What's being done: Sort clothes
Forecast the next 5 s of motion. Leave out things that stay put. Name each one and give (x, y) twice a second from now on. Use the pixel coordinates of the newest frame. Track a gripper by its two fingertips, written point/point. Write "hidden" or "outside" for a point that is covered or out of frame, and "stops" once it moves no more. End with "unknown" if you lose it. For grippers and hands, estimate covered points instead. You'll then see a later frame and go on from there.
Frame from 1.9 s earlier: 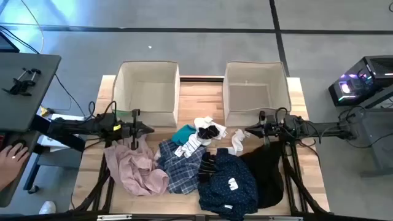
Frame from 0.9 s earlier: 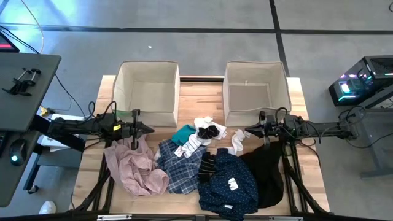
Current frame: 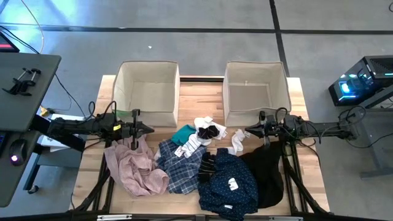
white sock with tag: (238, 141) (238, 141) (238, 141) (238, 141) (238, 141) (238, 141) (238, 142) (236, 144) (236, 139) (240, 125) (243, 111)
robot's right gripper: (245, 129)/(245, 129) (245, 129)/(245, 129) (263, 106)/(263, 106) (252, 122)/(252, 122) (237, 146)/(242, 143) (233, 149)/(239, 146) (232, 147)/(235, 146) (233, 146)/(233, 146) (241, 147)/(241, 147) (246, 98)/(246, 98) (251, 85)/(251, 85)

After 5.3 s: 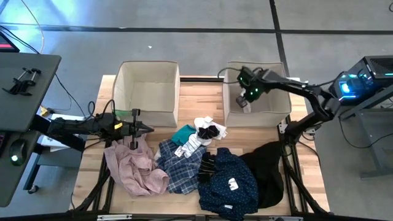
white striped sock with tag: (190, 146) (190, 146) (190, 146) (190, 146) (190, 146) (190, 148) (195, 138) (225, 103) (246, 93) (248, 98) (248, 101)
robot's right gripper: (247, 100)/(247, 100) (247, 104)/(250, 103) (246, 91)/(251, 89) (206, 115)/(208, 110) (194, 140)/(193, 135) (193, 142)/(193, 142) (196, 138)/(196, 138) (232, 98)/(232, 98) (252, 89)/(252, 89) (249, 96)/(251, 96) (239, 87)/(243, 83)

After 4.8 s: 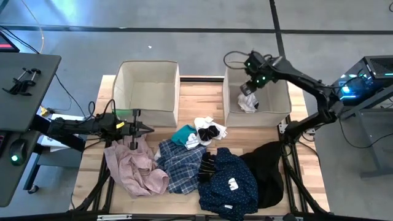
blue plaid garment: (181, 166) (181, 166) (181, 166) (181, 166) (181, 166) (181, 166) (181, 166) (182, 158) (182, 140) (183, 122) (164, 85)
teal sock: (183, 135) (183, 135) (183, 135) (183, 135) (183, 135) (183, 135) (183, 135) (187, 128) (196, 110) (206, 93) (206, 90)
robot's left gripper: (154, 131)/(154, 131) (154, 131)/(154, 131) (151, 129)/(151, 129) (149, 119)/(149, 119) (156, 147)/(156, 147) (172, 152)/(173, 156) (161, 146)/(167, 149) (172, 148)/(172, 148) (179, 130)/(179, 130) (174, 96)/(174, 96) (152, 39)/(152, 39)
robot's right gripper: (249, 89)/(253, 86) (221, 99)/(224, 94) (207, 123)/(209, 117) (207, 126)/(209, 120) (215, 129)/(217, 123) (233, 133)/(234, 126) (242, 124)/(243, 117) (240, 121)/(242, 114) (235, 114)/(238, 108) (234, 110)/(237, 104) (233, 109)/(236, 103)

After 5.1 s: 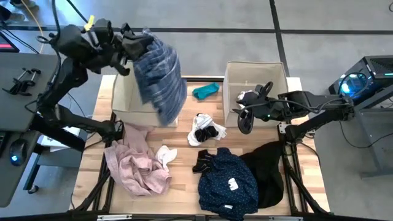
blue plaid garment: (160, 76) (150, 79) (141, 83) (148, 89) (153, 93) stops
black striped sock: (203, 161) (203, 161) (203, 161) (203, 161) (203, 161) (203, 161) (203, 161) (203, 161) (194, 157) (210, 92) (201, 94)
robot's left gripper: (153, 37)/(153, 37) (136, 36)/(136, 36) (141, 54)/(141, 54) (144, 90)/(144, 90) (142, 96)/(146, 98) (146, 83)/(151, 86) (159, 93)/(163, 98) (160, 105)/(162, 110) (156, 104)/(158, 110) (152, 99)/(154, 105) (152, 94)/(155, 100)
robot's right gripper: (233, 109)/(236, 103) (233, 109)/(237, 103) (232, 101)/(236, 96) (231, 100)/(235, 95) (230, 105)/(234, 99) (227, 147)/(227, 140) (205, 166)/(204, 160) (201, 169)/(201, 166) (192, 153)/(192, 153) (214, 91)/(214, 91) (224, 75)/(224, 75)

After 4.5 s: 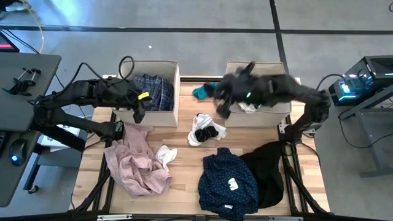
black striped sock: (210, 92) (201, 94) (192, 97) (182, 99) (170, 98) (159, 97) (150, 97) (152, 98) (153, 97) (158, 98) (163, 99)
robot's left gripper: (152, 99)/(154, 105) (152, 94)/(155, 100) (173, 80)/(177, 87) (184, 87)/(186, 92) (171, 83)/(172, 83) (147, 77)/(147, 77) (149, 87)/(150, 87) (150, 87)/(157, 88) (147, 83)/(151, 88) (144, 89)/(145, 94) (145, 92)/(147, 98)
robot's right gripper: (214, 91)/(214, 91) (224, 75)/(224, 75) (192, 84)/(192, 84) (187, 94)/(187, 94) (202, 92)/(203, 87) (215, 85)/(217, 79) (213, 88)/(215, 83) (209, 114)/(210, 108) (201, 136)/(201, 130) (200, 122)/(202, 117) (201, 120)/(201, 120)

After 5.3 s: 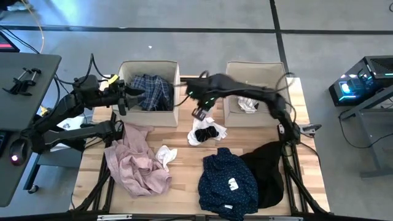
white striped sock: (203, 114) (236, 87) (249, 91) (250, 101) (249, 101) (250, 102) (250, 102) (250, 102) (250, 102) hidden hidden
black sock: (206, 133) (206, 133) (206, 133) (206, 133) (206, 133) (206, 133) (205, 132) (197, 123) (190, 115) (185, 111) (184, 111)
robot's left gripper: (145, 92)/(147, 97) (149, 88)/(151, 93) (156, 85)/(158, 89) (159, 85)/(162, 89) (159, 85)/(163, 89) (159, 85)/(163, 89) (161, 88)/(163, 93) (164, 93)/(165, 99) (176, 97)/(175, 108) (179, 102)/(178, 111) (177, 103)/(177, 103)
robot's right gripper: (203, 107)/(203, 107) (240, 68)/(240, 68) (254, 79)/(254, 79) (260, 96)/(266, 92) (250, 107)/(255, 103) (223, 151)/(224, 143) (209, 143)/(208, 137) (206, 133)/(206, 132) (185, 112)/(185, 112) (182, 108)/(182, 107) (177, 95)/(178, 93)

